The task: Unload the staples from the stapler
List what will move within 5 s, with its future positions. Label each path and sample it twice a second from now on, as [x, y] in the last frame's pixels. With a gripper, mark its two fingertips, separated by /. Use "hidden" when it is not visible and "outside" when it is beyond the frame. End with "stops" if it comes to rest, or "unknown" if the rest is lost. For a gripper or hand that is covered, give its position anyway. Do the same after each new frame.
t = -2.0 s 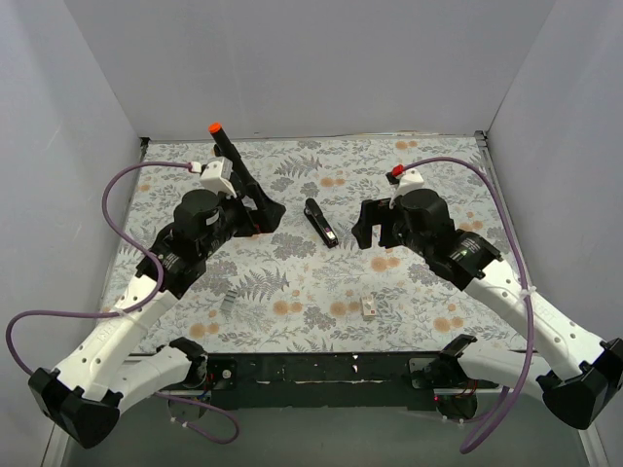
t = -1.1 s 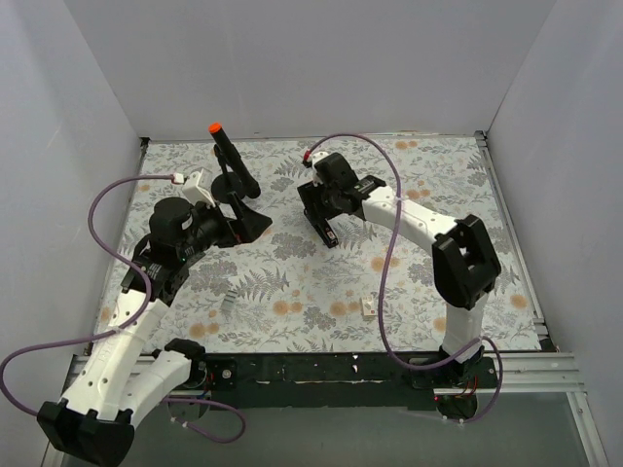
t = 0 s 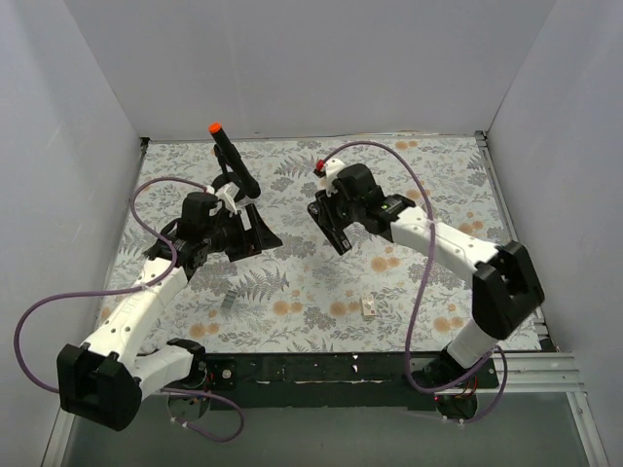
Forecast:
black stapler: [329, 228] [319, 244] [312, 250] [305, 256] [302, 260] [301, 262] [301, 253] [298, 249] [299, 243] [301, 233] [303, 227]
robot's left gripper: [261, 250]/[281, 242] [280, 230]/[294, 223] [283, 230]/[294, 225] [290, 240]/[291, 239] [289, 246]/[291, 245] [287, 248]/[289, 247] [285, 235]/[287, 234] [270, 232]/[272, 230] [257, 220]/[259, 219] [264, 210]/[265, 208] [265, 204]/[266, 202]
robot's right gripper: [320, 221]/[328, 216] [310, 238]/[317, 232] [303, 242]/[309, 236] [295, 248]/[301, 242] [278, 232]/[293, 220] [288, 240]/[295, 235] [293, 228]/[300, 223] [319, 234]/[325, 229] [339, 267]/[344, 264] [335, 273]/[341, 268] [329, 271]/[335, 267]

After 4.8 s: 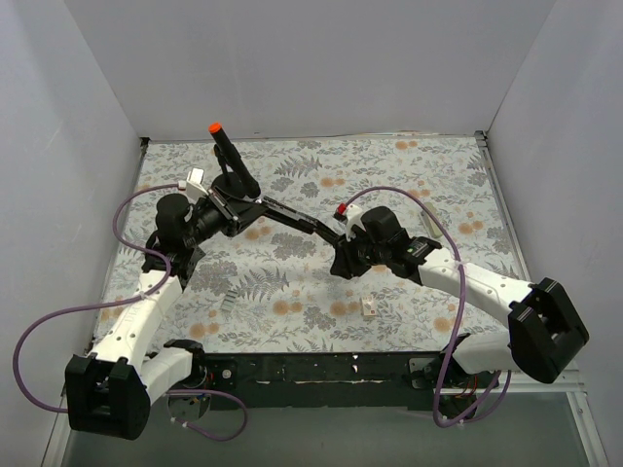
black stapler: [304, 225] [302, 231] [302, 233] [299, 231] [296, 229] [296, 229] [299, 228] [303, 246] [307, 271] [315, 277] [314, 270]
robot's left gripper: [266, 207]/[267, 206] [262, 212]/[263, 210] [261, 218]/[262, 215] [258, 215]/[259, 212] [258, 216]/[259, 213] [259, 218]/[259, 215] [256, 225]/[262, 211] [258, 224]/[264, 206] [236, 215]/[251, 201] [230, 225]/[247, 211] [233, 224]/[250, 211]
robot's right gripper: [331, 270]/[337, 266] [327, 263]/[339, 255] [317, 247]/[333, 225] [301, 249]/[313, 219] [300, 244]/[309, 216] [300, 232]/[304, 222] [303, 233]/[308, 222] [316, 250]/[320, 240] [308, 266]/[314, 257] [306, 280]/[313, 278] [302, 274]/[308, 273]

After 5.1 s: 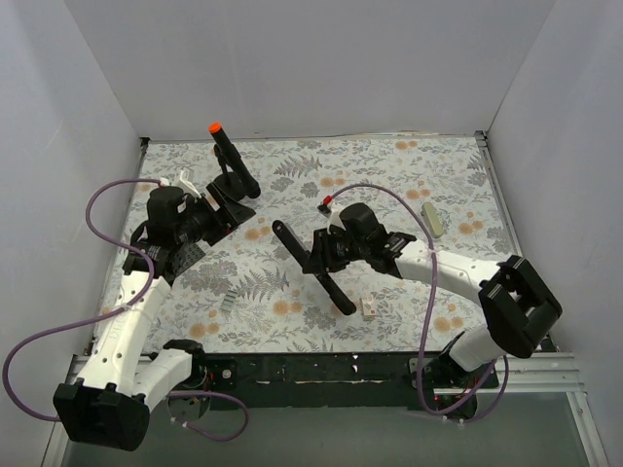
black stapler: [313, 268] [312, 236] [308, 232] [304, 235] [296, 257] [291, 263] [292, 267] [295, 265] [309, 258] [338, 223] [355, 208]
robot's left gripper: [237, 224]/[254, 211] [261, 213]/[274, 205] [271, 214]/[278, 209] [274, 209]/[277, 206] [276, 213]/[278, 211] [277, 213]/[279, 214] [277, 217]/[279, 217] [277, 217]/[278, 218] [275, 216]/[281, 215] [261, 235]/[278, 233] [257, 235]/[277, 234]
robot's right gripper: [303, 269]/[310, 267] [312, 242]/[320, 232] [309, 235]/[317, 225] [304, 239]/[312, 230] [301, 242]/[321, 220] [300, 237]/[310, 221] [285, 244]/[291, 232] [284, 246]/[284, 245] [300, 242]/[301, 241] [331, 190]/[333, 189] [350, 195]/[352, 194]

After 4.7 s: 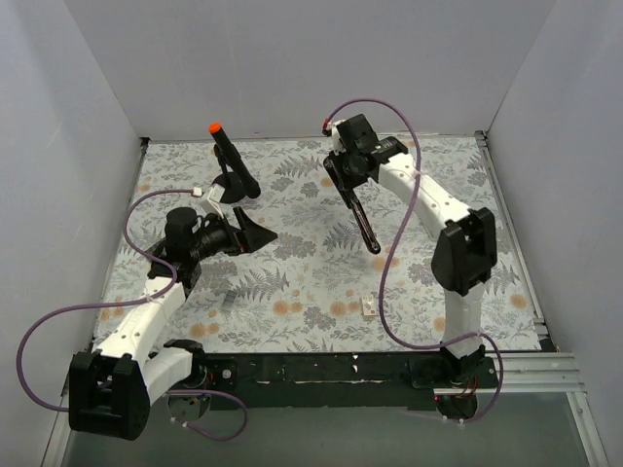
small beige stapler: [432, 220] hidden hidden hidden hidden [432, 220] [432, 220] [432, 220] [432, 220] [431, 221] [395, 214]
robot's right gripper: [344, 186]/[346, 185] [352, 196]/[354, 195] [351, 194]/[352, 193] [346, 198]/[354, 194] [362, 196]/[375, 191] [417, 200]/[435, 196] [424, 211]/[441, 208] [426, 211]/[435, 209] [423, 211]/[436, 209] [427, 212]/[432, 211] [399, 196]/[406, 194]

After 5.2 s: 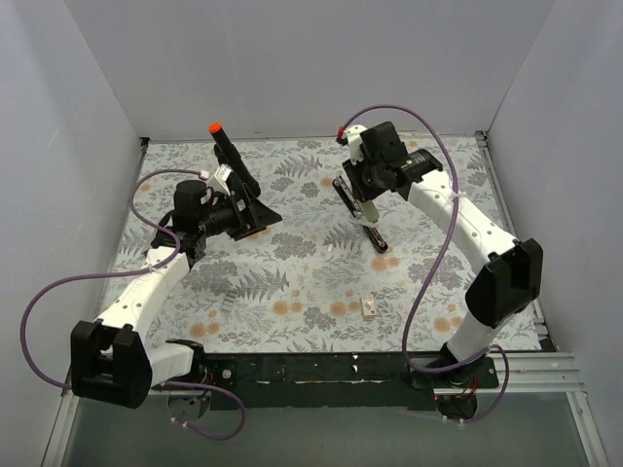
small beige stapler: [366, 208] [325, 222] [302, 220] [300, 225] [301, 226] [298, 233] [297, 240] [302, 243] [302, 239] [300, 232] [299, 227]
robot's left gripper: [266, 226]/[281, 217] [275, 225]/[287, 213] [280, 230]/[289, 217] [284, 231]/[286, 222] [285, 225]/[286, 221] [284, 230]/[286, 227] [281, 234]/[284, 232] [279, 232]/[282, 229] [278, 231]/[281, 227] [273, 223]/[274, 219] [273, 223]/[273, 217]
robot's right gripper: [358, 194]/[365, 190] [323, 213]/[329, 207] [302, 211]/[307, 203] [302, 216]/[306, 209] [303, 220]/[307, 212] [294, 234]/[304, 218] [292, 230]/[298, 222] [314, 242]/[320, 234] [319, 248]/[325, 241] [320, 257]/[336, 240] [318, 252]/[334, 228]

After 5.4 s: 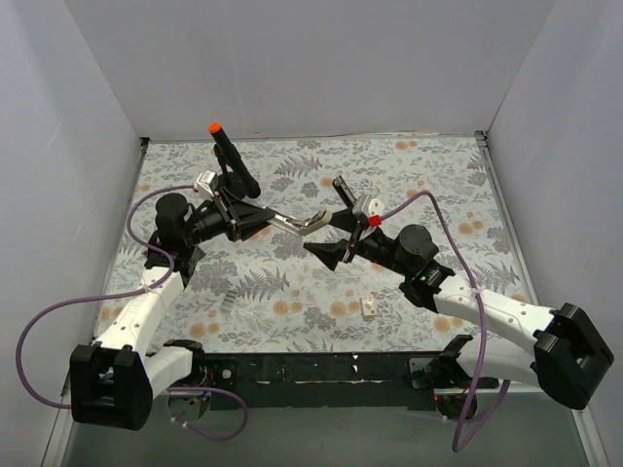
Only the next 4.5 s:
small beige stapler: [299, 223] [302, 217] [318, 211] hidden hidden hidden hidden hidden hidden hidden
robot's left gripper: [274, 218]/[274, 213] [274, 214]/[274, 210] [273, 224]/[275, 203] [256, 246]/[275, 230] [232, 247]/[258, 235] stops
robot's right gripper: [304, 243]/[317, 217] [297, 224]/[302, 214] [317, 220]/[323, 210] [343, 225]/[350, 216] [356, 228]/[360, 218] [356, 244]/[358, 234] [354, 259]/[353, 249] [355, 265]/[352, 255] [352, 258]/[351, 248] [385, 198]/[394, 191]

